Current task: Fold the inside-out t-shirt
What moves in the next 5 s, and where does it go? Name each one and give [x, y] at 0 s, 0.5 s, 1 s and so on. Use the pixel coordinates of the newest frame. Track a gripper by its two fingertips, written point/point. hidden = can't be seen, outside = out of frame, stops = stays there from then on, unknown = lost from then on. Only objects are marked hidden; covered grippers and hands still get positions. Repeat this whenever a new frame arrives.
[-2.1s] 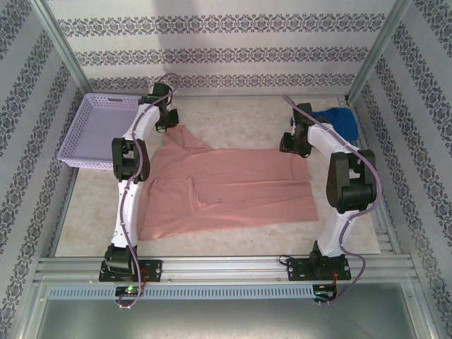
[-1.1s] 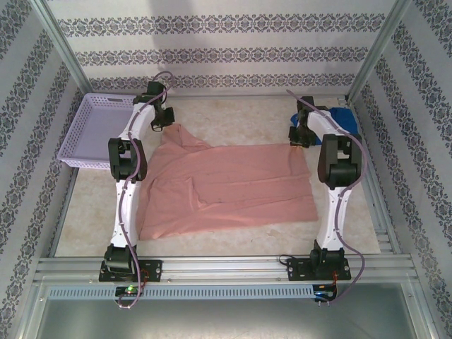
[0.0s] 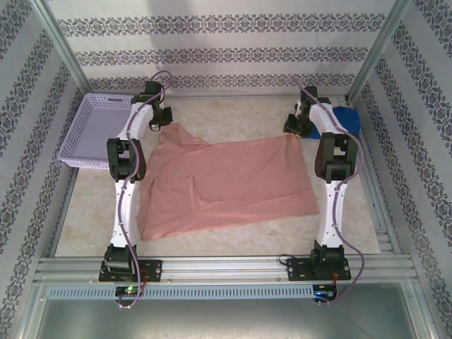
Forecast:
pink t-shirt: [221, 182] [221, 182] [221, 180] [221, 180] [222, 182] [224, 186] [225, 190] stops
robot's left gripper: [165, 123]/[166, 123] [165, 123]/[166, 123] [165, 118]/[165, 118] [160, 108]/[160, 108] [157, 131]/[157, 131] [156, 147]/[156, 147] [157, 161]/[158, 161] [157, 165]/[157, 165] [155, 171]/[155, 171] [156, 176]/[156, 176] [156, 177]/[156, 177]
robot's right gripper: [287, 132]/[294, 134] [293, 135]/[296, 135] [292, 129]/[293, 129] [294, 129]/[295, 129] [294, 131]/[295, 131] [298, 141]/[298, 141] [301, 145]/[302, 145] [302, 150]/[302, 150] [303, 153]/[304, 153] [304, 157]/[304, 156] [304, 161]/[305, 160]

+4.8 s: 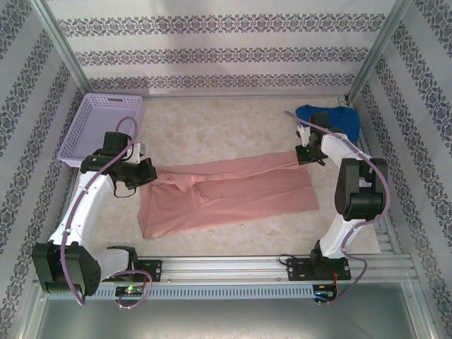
robot's left gripper: [156, 177]/[156, 177] [156, 183]/[156, 183] [157, 192]/[157, 192] [157, 192]/[157, 192] [158, 198]/[158, 198] [158, 198]/[158, 198] [158, 197]/[158, 197] [158, 197]/[158, 197] [158, 200]/[160, 198] [151, 198]/[161, 193] [165, 198]/[174, 193]
robot's right gripper: [304, 159]/[304, 158] [304, 162]/[306, 162] [300, 166]/[307, 165] [295, 173]/[303, 172] [260, 161]/[269, 158] [183, 209]/[189, 200] [184, 198]/[188, 193] [188, 194]/[188, 194] [195, 204]/[195, 203] [198, 211]/[202, 204] [192, 211]/[195, 208]

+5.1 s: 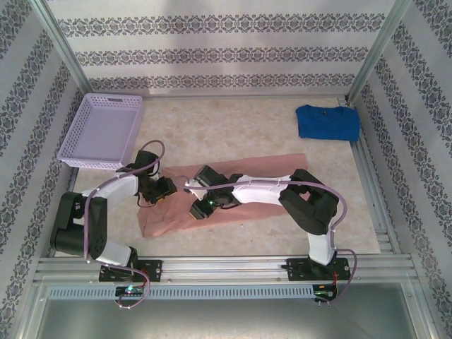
pink t-shirt: [225, 194] [225, 194] [225, 194] [225, 194] [225, 194] [226, 194] [227, 192] [225, 191] [220, 188] [210, 187] [200, 186]
robot's left gripper: [164, 197]/[174, 192] [144, 187]/[160, 180] [139, 189]/[160, 181] [137, 192]/[160, 184] [141, 195]/[162, 187] [152, 194]/[167, 189] [166, 195]/[168, 194] [161, 190]/[162, 190] [153, 181]/[154, 181] [146, 176]/[146, 176] [125, 164]/[126, 164]
robot's right gripper: [194, 214]/[198, 210] [197, 209]/[202, 203] [223, 195]/[232, 191] [223, 196]/[235, 190] [223, 195]/[235, 190] [222, 196]/[234, 191] [222, 195]/[234, 190] [224, 194]/[237, 188] [235, 183]/[248, 180] [241, 181]/[255, 179] [245, 181]/[258, 179]

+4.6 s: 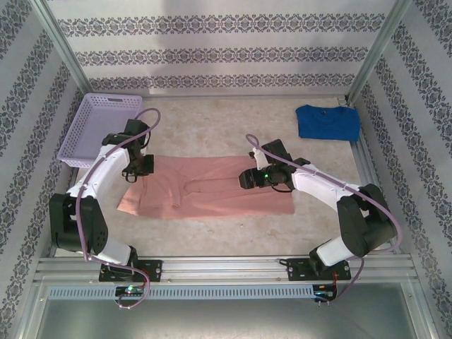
pink t-shirt: [208, 186] [197, 185] [187, 184] [184, 183] [193, 183] [202, 182] [208, 182] [210, 182] [214, 182] stops
robot's left gripper: [143, 173]/[143, 173] [118, 159]/[118, 159] [110, 151]/[110, 151] [164, 163]/[164, 163] [198, 168]/[198, 168] [201, 162]/[201, 162] [201, 162]/[201, 162] [205, 159]/[206, 159] [213, 157]/[213, 157] [237, 168]/[245, 167] [234, 159]/[248, 158]
robot's right gripper: [242, 182]/[255, 179] [244, 180]/[258, 178] [249, 180]/[263, 178] [251, 180]/[265, 179] [252, 182]/[265, 181] [251, 185]/[261, 185] [250, 188]/[256, 188] [251, 188]/[256, 188] [250, 188]/[256, 188] [264, 176]/[274, 179] [265, 176]/[278, 178]

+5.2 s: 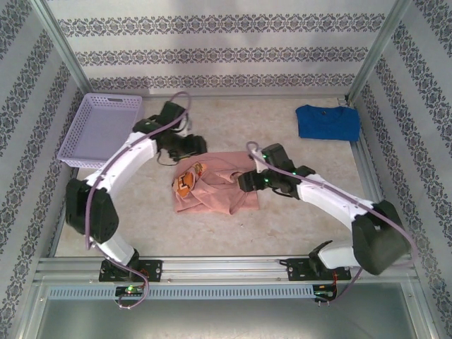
robot's left gripper: [191, 156]/[206, 152] [173, 159]/[187, 155] [170, 172]/[185, 169] [175, 185]/[190, 182] [189, 189]/[204, 188] [213, 198]/[226, 201] [228, 194]/[238, 198] [231, 197]/[233, 198] [248, 198]/[248, 198] [262, 188]/[270, 194] [223, 179]/[236, 187]
robot's right gripper: [241, 181]/[256, 176] [226, 178]/[238, 167] [239, 162]/[241, 161] [248, 152]/[255, 151] [256, 154]/[266, 155] [245, 163]/[250, 163] [246, 158]/[249, 159] [247, 159]/[249, 159] [250, 152]/[251, 152] [251, 148]/[258, 149] [259, 160]/[271, 163]

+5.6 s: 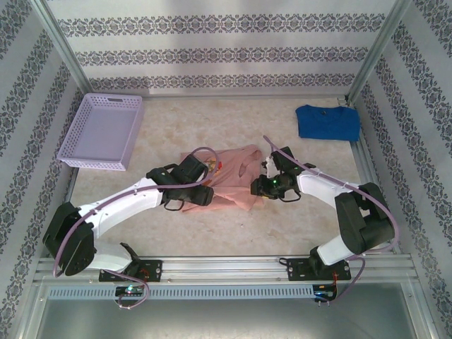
robot's left gripper: [194, 192]/[208, 196] [188, 198]/[203, 202] [184, 200]/[199, 205] [185, 196]/[200, 202] [183, 195]/[198, 200] [185, 190]/[200, 194] [188, 195]/[202, 199] [202, 210]/[216, 217] [202, 165]/[215, 166] [198, 168]/[210, 168] [195, 162]/[208, 161]
robot's right gripper: [251, 193]/[258, 194] [256, 187]/[256, 187] [261, 179]/[268, 180] [253, 203]/[264, 204] [258, 196]/[259, 196] [266, 201]/[274, 200] [250, 186]/[256, 186] [259, 182]/[265, 181] [234, 183]/[239, 183] [240, 191]/[243, 191] [244, 179]/[250, 180]

